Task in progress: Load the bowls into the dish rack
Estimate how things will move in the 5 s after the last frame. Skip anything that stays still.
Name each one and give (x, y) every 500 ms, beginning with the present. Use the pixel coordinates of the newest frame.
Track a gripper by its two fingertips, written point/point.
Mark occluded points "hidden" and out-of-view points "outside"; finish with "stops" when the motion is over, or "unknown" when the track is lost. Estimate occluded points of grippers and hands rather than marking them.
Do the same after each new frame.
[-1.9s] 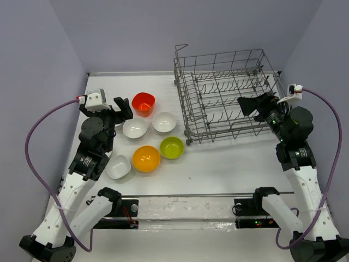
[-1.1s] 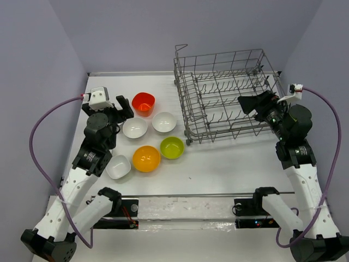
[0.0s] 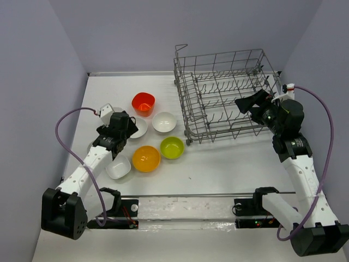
round white bowl: (135, 128) (135, 128) (135, 128) (135, 128) (136, 127) (134, 115) (135, 102) (137, 103) (141, 105) (143, 105) (144, 105)
robot's left gripper: (115, 136)/(130, 126) (121, 135)/(132, 126) (122, 137)/(131, 130) (124, 137)/(130, 132) (128, 137)/(128, 137) (123, 120)/(123, 120) (122, 106)/(122, 106) (124, 107)/(124, 107) (129, 108)/(129, 108) stops
robot's right gripper: (236, 100)/(248, 107) (236, 100)/(249, 108) (236, 101)/(249, 108) (236, 102)/(248, 110) (236, 102)/(248, 110) (230, 97)/(241, 102) (155, 87)/(168, 84) (151, 98)/(164, 95) (152, 96)/(163, 93) (153, 97)/(159, 95) (154, 99)/(159, 98)

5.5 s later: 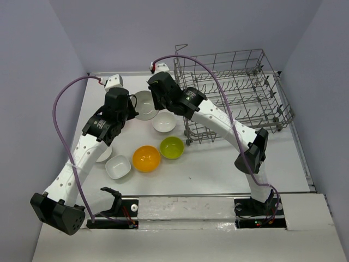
round white bowl: (145, 105) (153, 101) (195, 81) hidden hidden (272, 82) (275, 88) (277, 91) stops
robot's left gripper: (132, 107)/(132, 107) (126, 100)/(137, 96) (117, 91)/(131, 87) (123, 107)/(137, 105) (126, 114)/(140, 113) (127, 116)/(141, 115) (128, 116)/(143, 115) (129, 117)/(144, 116) (130, 117)/(146, 116) (131, 117)/(146, 117) (131, 118)/(148, 118)
robot's right gripper: (157, 100)/(158, 100) (160, 101)/(161, 101) (209, 75)/(209, 75) (269, 70)/(269, 70) (282, 78)/(283, 78) (288, 72)/(289, 72) (287, 81)/(287, 81) (287, 85)/(287, 85) stops

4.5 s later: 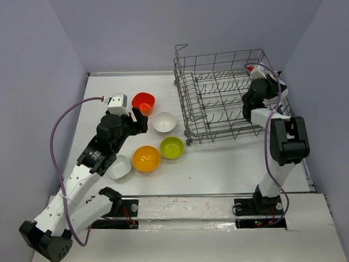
round white bowl: (276, 93) (276, 93) (274, 96) (274, 97) (274, 97) (275, 97) (275, 97) (275, 97) (275, 97) (274, 98) (272, 101)
robot's right gripper: (286, 85)/(286, 85) (286, 86)/(286, 86) (284, 89)/(284, 89) (284, 91)/(285, 91) (284, 91)/(284, 91) (286, 90)/(286, 90) (285, 90)/(285, 90) (285, 90)/(285, 90) (283, 90)/(284, 90) (280, 90)/(283, 88) (277, 90)/(281, 87)

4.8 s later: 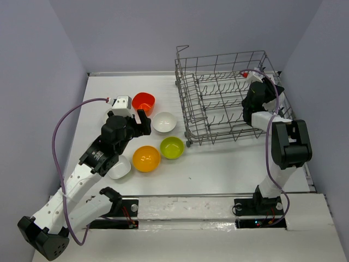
round white bowl: (273, 99) (271, 105) hidden hidden hidden (266, 107) stops
robot's left gripper: (131, 119)/(149, 119) (131, 119)/(149, 119) (131, 119)/(149, 119) (131, 119)/(149, 119) (130, 119)/(148, 119) (122, 121)/(138, 118) (139, 122)/(154, 118) (147, 122)/(159, 118) (149, 123)/(157, 121) (151, 125)/(155, 123) (152, 125)/(152, 125)
robot's right gripper: (278, 90)/(282, 88) (271, 91)/(276, 88) (267, 101)/(272, 96) (261, 97)/(271, 92) (253, 90)/(266, 85) (247, 69)/(264, 72) (234, 82)/(245, 87) (235, 84)/(244, 88) (234, 85)/(244, 89) (233, 85)/(243, 89) (229, 86)/(238, 90)

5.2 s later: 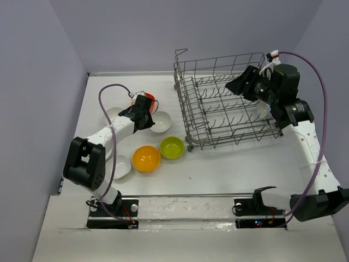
round white bowl: (159, 122) (154, 113) (149, 104) (146, 97) (150, 98) (154, 100) (156, 101) (156, 101) (156, 101) (164, 97) (230, 62)
robot's left gripper: (148, 124)/(148, 124) (135, 96)/(135, 96) (132, 99)/(132, 99) (132, 99)/(132, 99) (135, 102)/(135, 102) (142, 103)/(142, 103) (145, 101)/(145, 101) (144, 102)/(144, 102) (142, 102)/(142, 102) (134, 96)/(151, 94) (122, 94)/(142, 92)
robot's right gripper: (225, 85)/(234, 88) (183, 85)/(194, 84) (160, 93)/(173, 90) (163, 91)/(175, 89) (165, 93)/(177, 91) (164, 96)/(177, 93) (166, 96)/(174, 95) (169, 96)/(173, 95) (171, 95)/(172, 95) (176, 94)/(177, 94) (242, 64)/(243, 64)

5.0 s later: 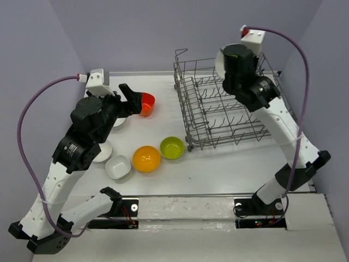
round white bowl: (230, 62) (255, 77) (262, 86) (261, 92) (260, 97) (258, 101) (258, 102) (258, 104) (258, 105) stops
robot's left gripper: (122, 95)/(143, 93) (134, 111)/(153, 111) (137, 117)/(155, 118) (139, 118)/(158, 119) (140, 119)/(159, 120) (141, 119)/(160, 121) stops
robot's right gripper: (251, 62)/(252, 63) (277, 73)/(278, 73) (274, 78)/(274, 78) (270, 87)/(271, 86) (265, 90)/(265, 90) (268, 90)/(268, 90) (267, 92)/(267, 92) (267, 93)/(267, 92) (266, 92)/(266, 92) (263, 94)/(265, 92) (259, 98)/(263, 93)

